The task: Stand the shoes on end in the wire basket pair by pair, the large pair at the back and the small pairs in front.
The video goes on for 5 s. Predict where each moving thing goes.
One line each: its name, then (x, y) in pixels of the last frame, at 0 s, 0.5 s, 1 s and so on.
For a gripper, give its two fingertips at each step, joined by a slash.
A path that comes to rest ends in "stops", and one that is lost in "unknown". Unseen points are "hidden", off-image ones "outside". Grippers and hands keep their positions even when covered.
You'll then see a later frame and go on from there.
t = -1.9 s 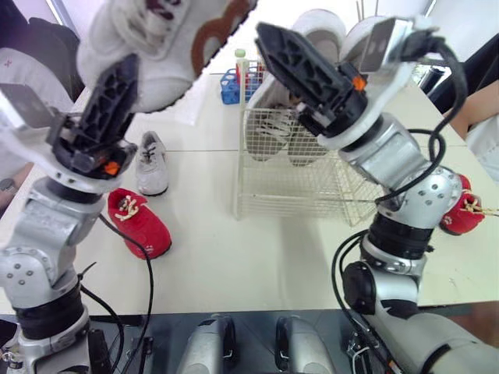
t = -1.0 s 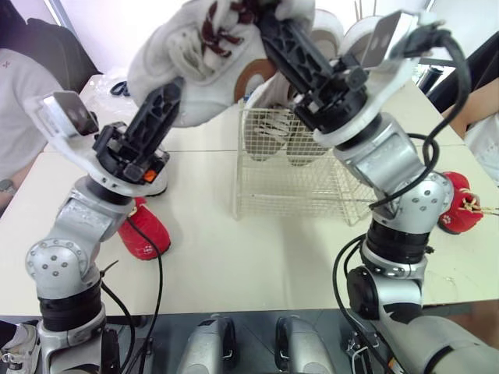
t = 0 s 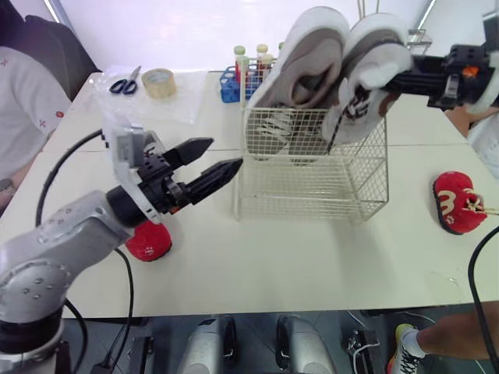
small white sneaker with brown laces: (365, 97) (360, 126) (348, 138) (344, 140) (341, 139) (345, 141) (345, 142) (351, 141) stops
small white sneaker with brown laces: (152, 164) (154, 164) (157, 162) (155, 163) (153, 163) (157, 160) (157, 131) (155, 63) (229, 46) (288, 85) (295, 113)
left gripper: (214, 139)/(243, 160) (225, 178)/(251, 196) (226, 180)/(251, 198) (181, 147)/(199, 156) (116, 120)/(122, 118) (134, 160)/(137, 158) (155, 132)/(157, 129) (145, 56)/(144, 51) (211, 38)/(211, 37) (265, 91)/(271, 95) (270, 118)/(281, 127)
right gripper: (384, 69)/(380, 83) (377, 103)/(373, 115) (378, 101)/(366, 132) (369, 60)/(373, 98) (299, 73)/(322, 122) (254, 167)/(263, 223) (266, 163)/(269, 214) (281, 151)/(281, 196) (317, 140)/(313, 181) (341, 143)/(335, 182) (342, 146)/(336, 185)

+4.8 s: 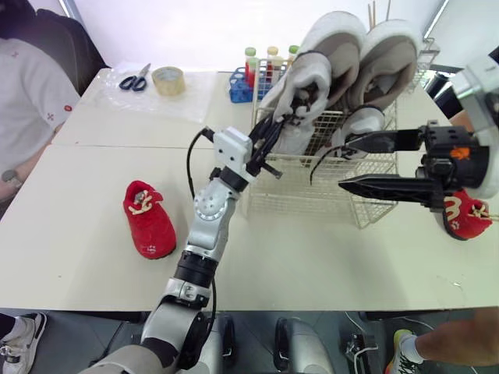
small white sneaker with brown laces: (352, 140) (351, 140) (349, 140) (347, 140) (340, 140) (340, 140) (334, 140) (327, 142) (329, 140) stops
small white sneaker with brown laces: (299, 108) (289, 122) (280, 137) (276, 140) (272, 142) (271, 142) (266, 143) (261, 144) (261, 142) stops
small red shoe with cream laces: (465, 209) (464, 208) (463, 207) (461, 206) (459, 203) (462, 203) (455, 200) (445, 198) hidden hidden hidden
small red shoe with cream laces: (149, 221) (149, 221) (148, 221) (147, 223) (148, 223) (148, 224) (144, 227) (138, 229) stops
left gripper: (278, 115)/(285, 119) (257, 124)/(276, 138) (237, 134)/(268, 157) (220, 155)/(238, 179) (285, 234)/(303, 281) (278, 244)/(292, 291) (256, 242)/(269, 285) (236, 248)/(248, 291) (171, 199)/(188, 227) (105, 151)/(127, 163) (109, 120)/(126, 122)
right gripper: (345, 144)/(338, 184) (339, 149)/(334, 186) (334, 153)/(330, 189) outside (468, 234)/(471, 240) (431, 238)/(430, 246) (435, 213)/(441, 220) (440, 206)/(445, 212) outside outside outside

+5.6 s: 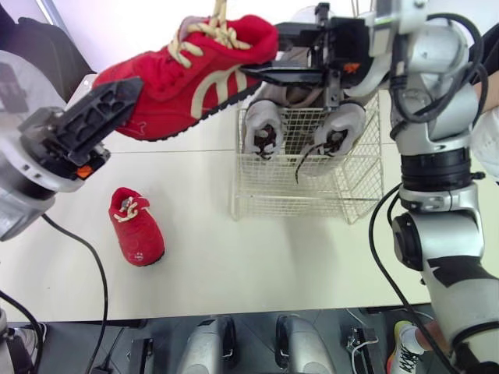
small white sneaker with brown laces: (334, 137) (334, 137) (335, 137) (335, 137) (338, 138) (343, 140) stops
small white sneaker with brown laces: (264, 139) (264, 140) (265, 140) (265, 140) (267, 140) (271, 139) stops
small red shoe with cream laces: (189, 78) (183, 58) (176, 39) (174, 26) (214, 37) (330, 50) (367, 120) (358, 155) (359, 166) (366, 168) (370, 176)
small red shoe with cream laces: (136, 228) (137, 227) (138, 226) (139, 226) (141, 226) (143, 225) stops
left gripper: (134, 88)/(142, 79) (137, 77)/(143, 65) (140, 66)/(145, 51) (146, 61)/(149, 45) (168, 89)/(174, 80) (213, 142)/(231, 157) (233, 155)/(252, 169) (234, 161)/(252, 172) (229, 163)/(247, 173) stops
right gripper: (261, 31)/(239, 69) (244, 24)/(229, 45) (227, 17)/(219, 20) (211, 12)/(209, 0) (228, 9)/(227, 0) (346, 27)/(341, 31) (371, 111)/(366, 118) (366, 145)/(354, 154) (371, 152)/(359, 167) (383, 151)/(373, 171) (392, 161)/(381, 182)

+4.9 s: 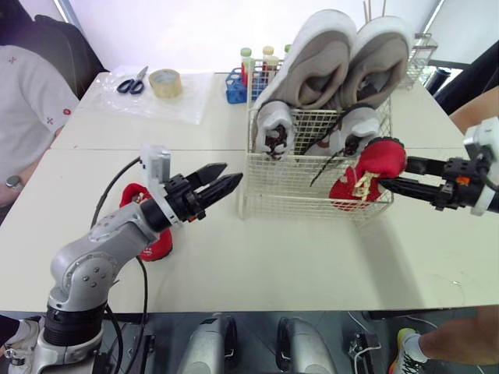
small white sneaker with brown laces: (274, 139) (274, 139) (272, 139) (270, 140) (267, 140) (265, 140) (269, 139) (271, 140) (284, 141) stops
small red shoe with cream laces: (370, 175) (370, 177) (368, 177) (366, 177) (362, 176) (361, 175) (365, 176) (367, 177) (378, 179) stops
small red shoe with cream laces: (146, 223) (146, 223) (144, 225) (142, 226) (140, 226) (134, 218) (140, 167) (248, 106) (286, 137) (281, 144) (283, 143)
left gripper: (228, 164)/(243, 174) (227, 165)/(242, 174) (153, 158)/(164, 162) (97, 159)/(104, 158) (110, 189)/(115, 187) (116, 205)/(120, 201) (123, 152)/(127, 149) (230, 83)/(237, 85) (272, 115)/(279, 119) (266, 125)/(273, 130) (268, 125)/(275, 131)
right gripper: (388, 162)/(378, 182) (409, 155)/(391, 186) (327, 135)/(326, 185) (260, 126)/(272, 191) (248, 164)/(265, 225) (244, 190)/(262, 247) (277, 161)/(284, 213) (334, 129)/(333, 174) (353, 170)/(352, 213) (349, 202)/(350, 243) (343, 199)/(342, 238)

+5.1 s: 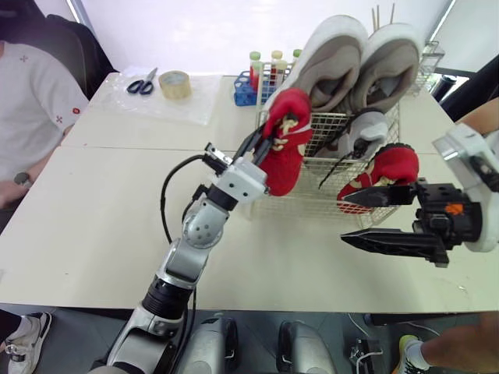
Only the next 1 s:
small red shoe with cream laces: (284, 143) (282, 148) (281, 175)
left gripper: (268, 125)/(275, 132) (267, 133)/(273, 141) (256, 164)/(272, 188)

